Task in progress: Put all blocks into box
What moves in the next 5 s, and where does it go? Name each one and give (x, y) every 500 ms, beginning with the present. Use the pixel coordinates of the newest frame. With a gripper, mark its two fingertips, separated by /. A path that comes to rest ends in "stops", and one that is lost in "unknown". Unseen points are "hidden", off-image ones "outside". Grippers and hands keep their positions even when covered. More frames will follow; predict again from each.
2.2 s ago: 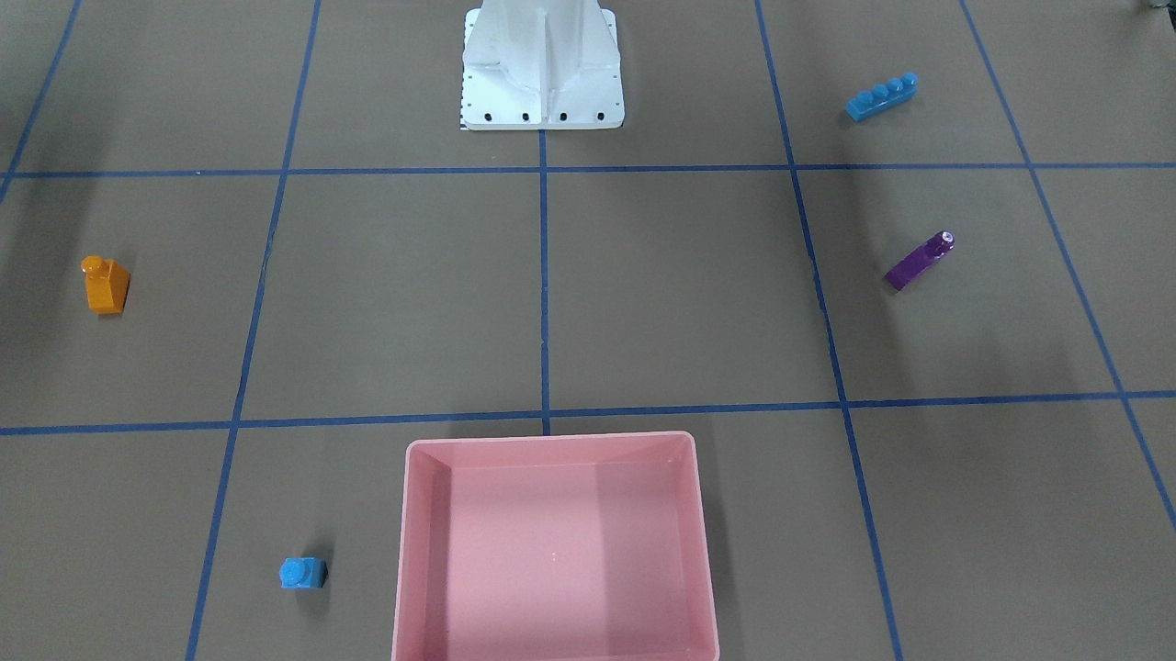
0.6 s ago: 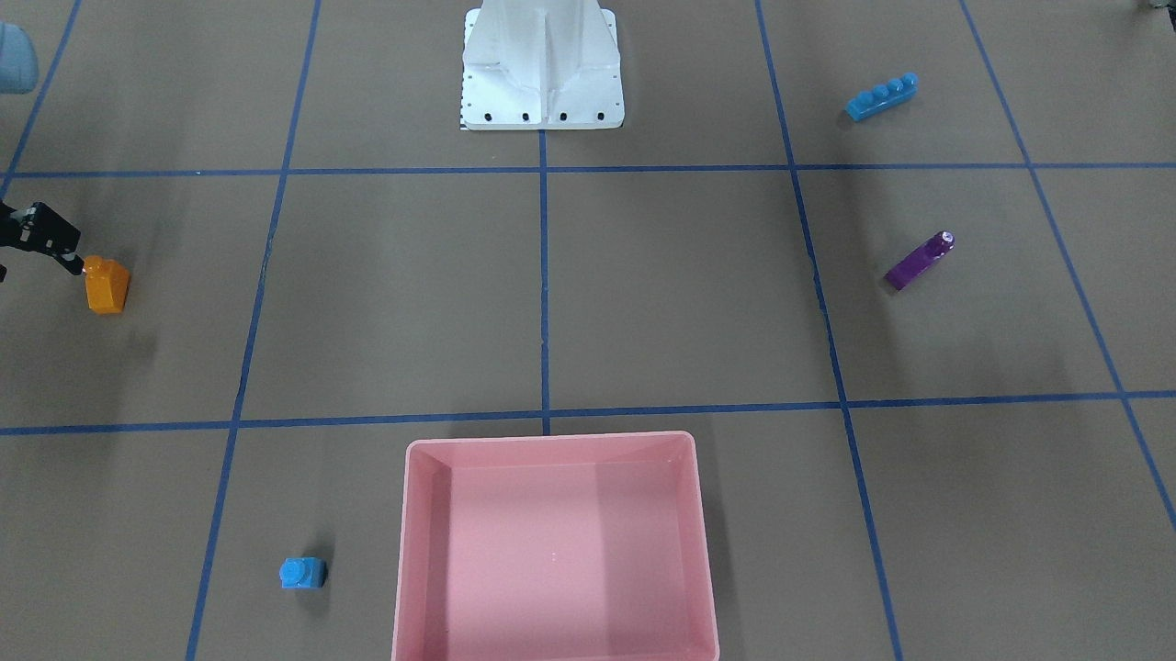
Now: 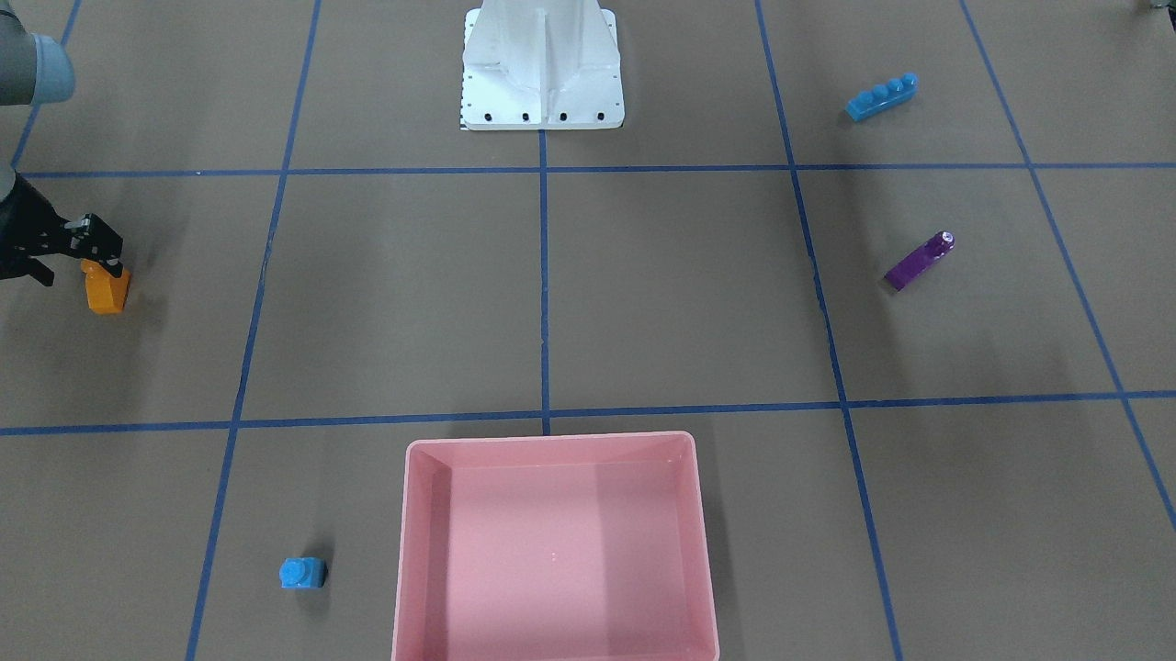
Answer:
orange block: (105, 286) (105, 286) (180, 346) (266, 413) (353, 465) (441, 490) (530, 514) (542, 518) stops
robot's left gripper: outside outside outside outside outside outside outside outside outside/(1167, 215) (1102, 266)/(1039, 233) (1023, 274)/(967, 238)
robot's right gripper: (119, 276)/(54, 284) (120, 285)/(94, 289) (137, 306)/(112, 311) (231, 379)/(202, 383) (400, 475)/(368, 475) (519, 516)/(487, 513) (535, 516)/(478, 513) (517, 531)/(430, 529) (385, 506)/(288, 512) (229, 429)/(134, 443) (158, 356)/(66, 369)

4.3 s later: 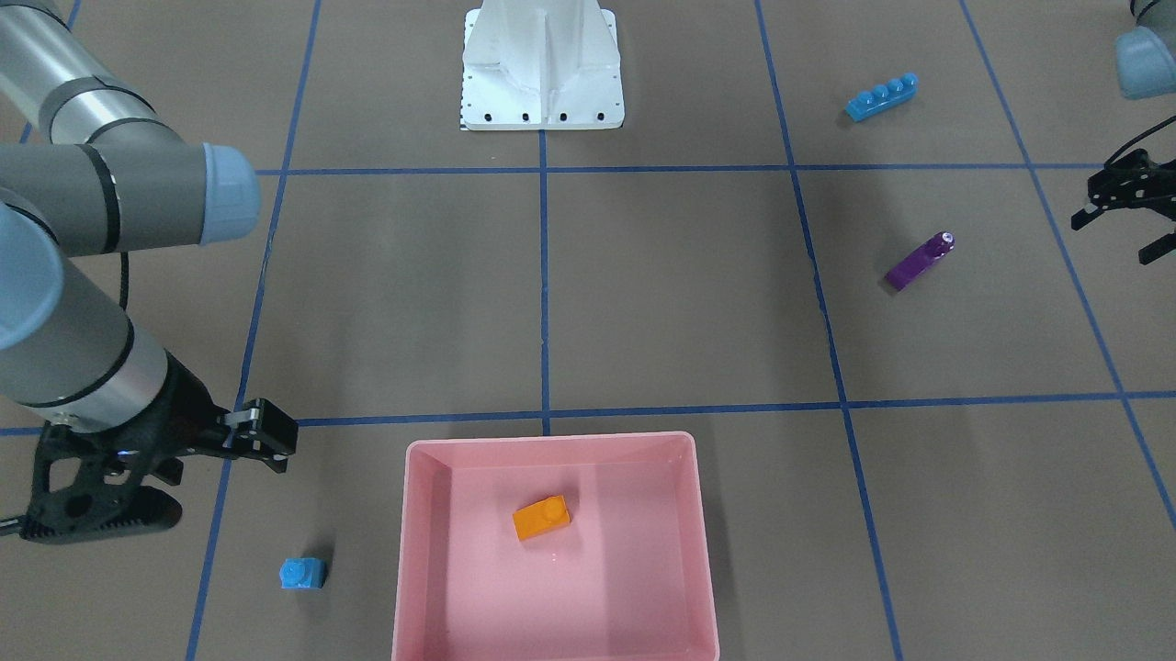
purple block: (919, 261) (919, 261) (919, 261) (919, 261) (919, 261) (919, 261) (857, 276) (770, 297) (710, 355) (680, 453) (650, 551)
robot's left gripper: (1139, 259)/(1075, 227) (1046, 271)/(988, 236) (989, 273)/(937, 235) (966, 270)/(922, 235) (952, 266)/(914, 235) (934, 259)/(917, 245) (902, 249)/(881, 238) (801, 260)/(775, 256) (687, 334)/(658, 331) (660, 460)/(628, 458) (662, 522)/(630, 521)
robot's right gripper: (281, 462)/(185, 475) (169, 368)/(76, 382) (151, 350)/(60, 363) (150, 350)/(59, 363) (151, 351)/(60, 364) (153, 352)/(62, 365) (152, 352)/(62, 365) (153, 352)/(62, 364) (149, 349)/(58, 361) (110, 316)/(19, 330) (106, 332)/(15, 348)

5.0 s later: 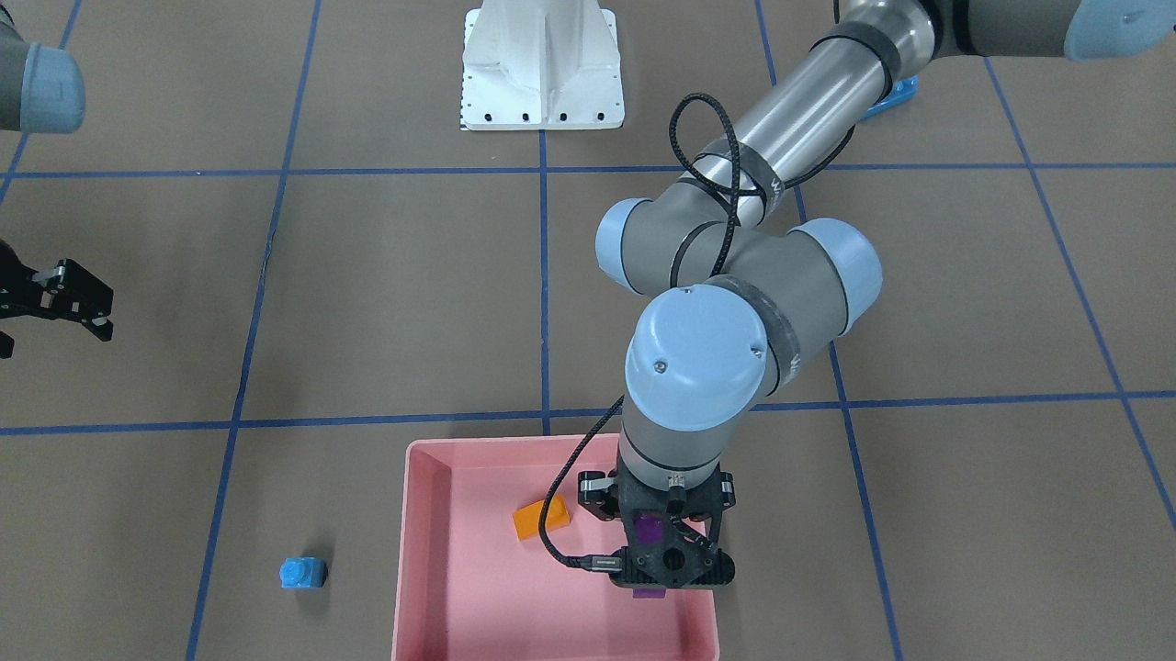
purple block: (649, 555) (616, 545) (584, 536) stops
small blue block: (301, 573) (301, 573) (301, 573) (301, 573) (301, 573) (301, 573) (291, 594) (280, 615) (370, 585) (482, 541) (467, 535)
robot's left gripper: (662, 522)/(630, 521) (653, 513)/(598, 509) (674, 513)/(589, 501) (805, 490)/(715, 464) (1002, 434)/(915, 399) (1063, 391)/(979, 354) (1067, 383)/(984, 347) (1112, 316)/(1033, 288) (1140, 242)/(1064, 220) (1135, 228)/(1058, 204) (1117, 220)/(1043, 199)
robot's right gripper: (107, 334)/(16, 350) (131, 395)/(38, 410) (172, 473)/(76, 489) (254, 561)/(162, 574) (322, 573)/(240, 582) (347, 566)/(278, 573) (302, 595)/(272, 596) (281, 624)/(247, 616) (429, 568)/(398, 555) (488, 539)/(436, 522) (441, 511)/(350, 491)

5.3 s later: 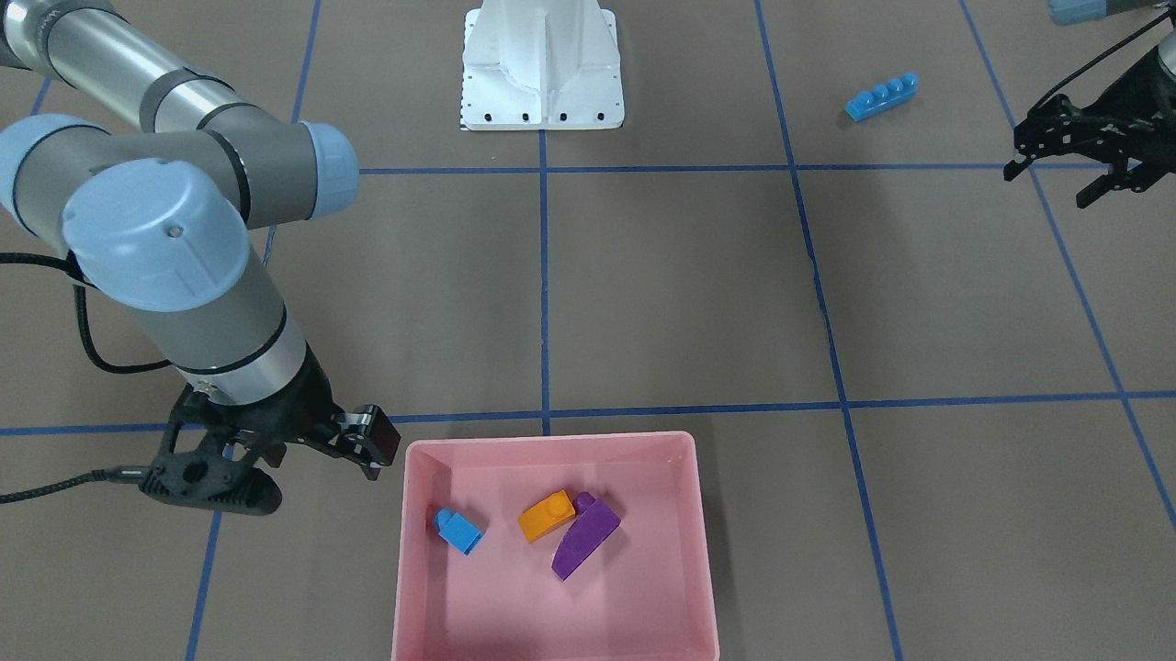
long blue block: (882, 97) (882, 97) (882, 97) (882, 97) (882, 97) (882, 97) (872, 91) (858, 83) (821, 105) (777, 138) (712, 224)
robot's left gripper: (1080, 204)/(1011, 179) (1015, 170)/(958, 139) (970, 145)/(920, 114) (931, 120)/(886, 90) (913, 110)/(871, 80) (903, 105)/(868, 81) (886, 100)/(873, 91) (872, 91)/(856, 82) (831, 87)/(814, 77) (790, 118)/(771, 108) (733, 206)/(709, 197)
robot's right gripper: (377, 472)/(289, 461) (256, 382)/(168, 376) (148, 300)/(51, 299) (37, 239)/outside (11, 223)/outside (7, 222)/outside (8, 223)/outside (8, 226)/outside (5, 226)/outside outside outside

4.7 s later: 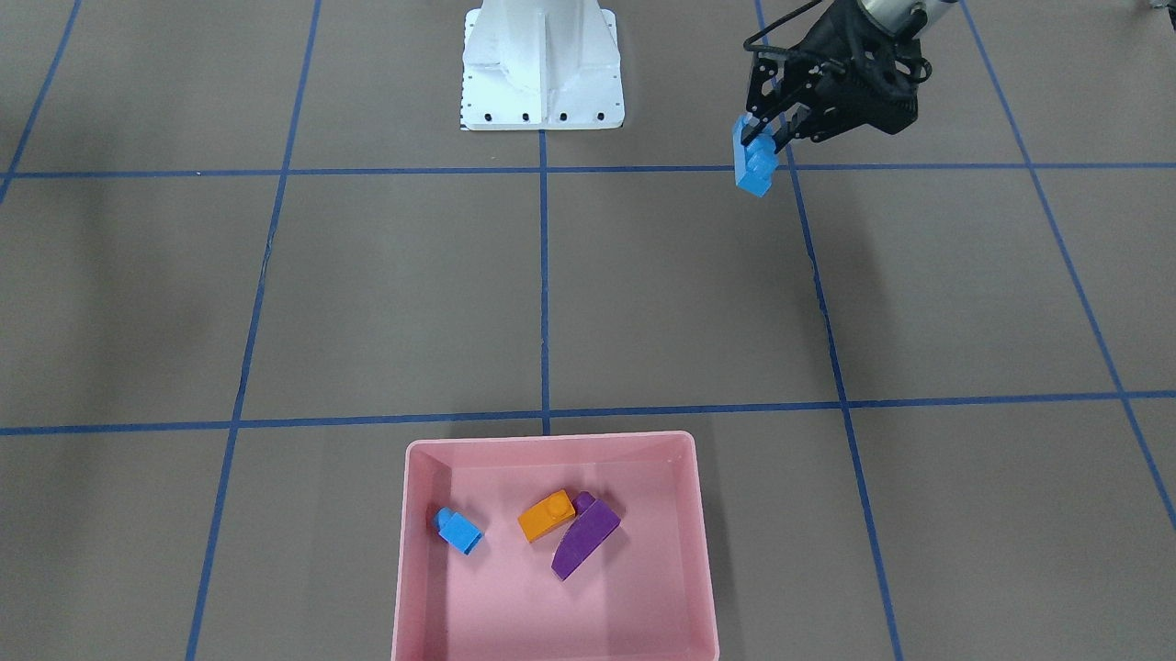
long blue block: (755, 154) (672, 289) (594, 422) (614, 520) (634, 582) (654, 582) (671, 582) stops
robot's left gripper: (765, 154)/(744, 145) (687, 261)/(661, 255) (607, 398)/(577, 398) (610, 530)/(582, 537) (637, 528)/(586, 537) (722, 415)/(638, 408) (845, 341)/(769, 318) (873, 322)/(798, 296) stops

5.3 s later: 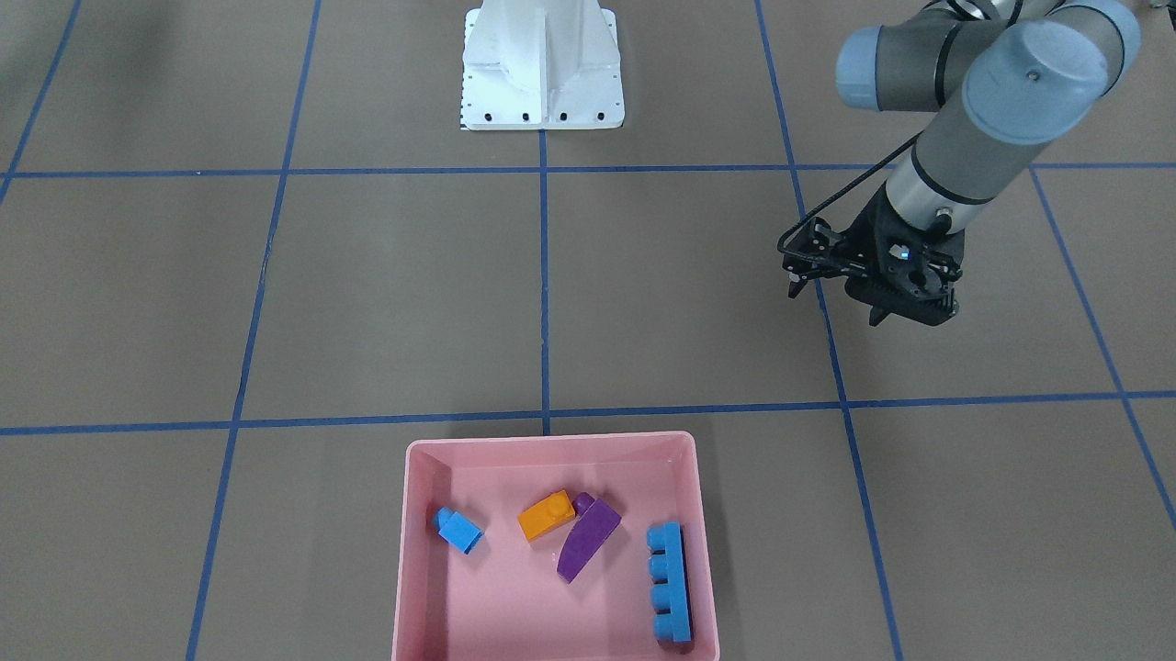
green block: hidden hidden hidden hidden hidden hidden hidden hidden hidden (488, 553) (529, 577)
robot's left gripper: (868, 320)/(795, 294) (869, 321)/(796, 295) (885, 320)/(811, 295) (979, 319)/(900, 293) (1111, 290)/(1024, 274) outside outside stops
robot's right gripper: outside outside outside outside outside outside (65, 433)/(35, 439) (284, 496)/(251, 497) (431, 557)/(402, 555) (491, 552)/(452, 550) (506, 549)/(420, 546)

